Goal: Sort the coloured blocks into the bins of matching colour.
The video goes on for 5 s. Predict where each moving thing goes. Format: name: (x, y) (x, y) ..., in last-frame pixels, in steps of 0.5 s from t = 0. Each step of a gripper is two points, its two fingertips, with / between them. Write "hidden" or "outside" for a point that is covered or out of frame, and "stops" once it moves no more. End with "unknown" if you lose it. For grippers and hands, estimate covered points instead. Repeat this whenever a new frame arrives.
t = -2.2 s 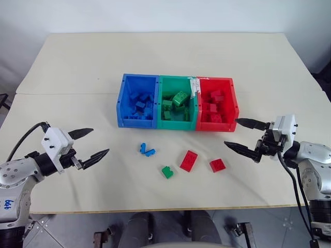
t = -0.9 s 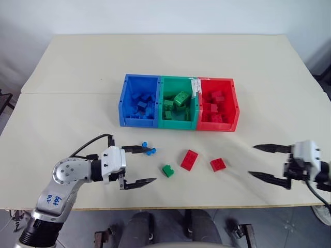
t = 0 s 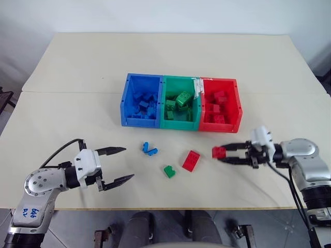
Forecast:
small red block: (219, 152) (221, 90) (211, 97) (207, 97) (206, 97) (204, 96) (204, 96) (204, 96) (206, 96) (208, 97) (209, 97)
large red block: (191, 161) (191, 161) (191, 161) (189, 160) (189, 160) (182, 162) (201, 123) (219, 83) (218, 96) (218, 99) (219, 100)
left gripper: (126, 149)/(134, 175) (124, 129)/(136, 153) (134, 135)/(144, 162) (141, 149)/(146, 177) (129, 151)/(135, 177) (125, 153)/(133, 179) (140, 142)/(148, 169) (155, 131)/(163, 159) (142, 134)/(151, 160) (118, 145)/(127, 170) (128, 156)/(133, 183)
right gripper: (219, 147)/(217, 159) (232, 86)/(220, 98) (248, 110)/(237, 129) (254, 141)/(250, 164) (208, 140)/(211, 165) (182, 150)/(188, 169) (206, 118)/(205, 132) (230, 86)/(221, 96) (235, 104)/(228, 121) (240, 135)/(238, 162) (245, 148)/(244, 177)

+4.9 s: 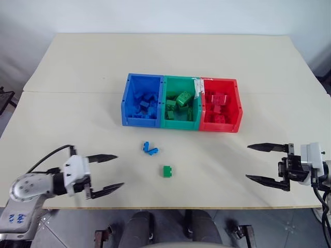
green block: (167, 172) (166, 172) (170, 173) (177, 122) (185, 97) (185, 115) (185, 115) (184, 115) stops
left gripper: (118, 157)/(125, 183) (167, 155)/(167, 182) (172, 167)/(173, 180) (177, 116)/(183, 128) (183, 87)/(191, 99) (172, 90)/(183, 110) (116, 123)/(128, 145) (109, 136)/(121, 157) (135, 128)/(147, 145) (141, 133)/(151, 144) (143, 138)/(147, 144)
right gripper: (247, 147)/(246, 176) (237, 154)/(236, 184) (236, 153)/(234, 183) (237, 142)/(232, 171) (248, 121)/(235, 146) (250, 111)/(235, 135) (229, 115)/(220, 142) (227, 126)/(222, 153) (228, 128)/(222, 156) stops

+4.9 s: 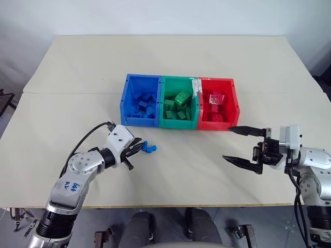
large red block: (216, 99) (219, 99) (219, 99) (219, 99) (220, 100) (219, 99) (218, 99) (219, 100) (218, 99) (217, 99) (223, 100)
narrow blue block: (152, 149) (153, 149) (153, 149) (152, 143) (151, 117) (151, 114) (151, 111) (152, 111) (151, 111) (150, 111) (156, 111)
narrow blue block: (145, 146) (146, 146) (146, 146) hidden (146, 146) (146, 146) (145, 147) (146, 147) (145, 147) (146, 148) (140, 109)
left gripper: (142, 139)/(145, 143) (146, 134)/(154, 151) (156, 141)/(160, 155) (155, 141)/(156, 145) (148, 117)/(150, 122) (124, 116)/(132, 127) (100, 115)/(113, 133) (86, 145)/(102, 164) (134, 136)/(151, 153) (143, 144)/(155, 149) (138, 106)/(143, 111)
right gripper: (228, 128)/(222, 156) (228, 126)/(222, 154) (228, 128)/(222, 156) (229, 127)/(221, 154) (230, 125)/(222, 152) (231, 122)/(222, 149) (232, 119)/(223, 147) (227, 125)/(221, 152) (227, 126)/(220, 153) (226, 126)/(219, 153) (229, 120)/(218, 146)

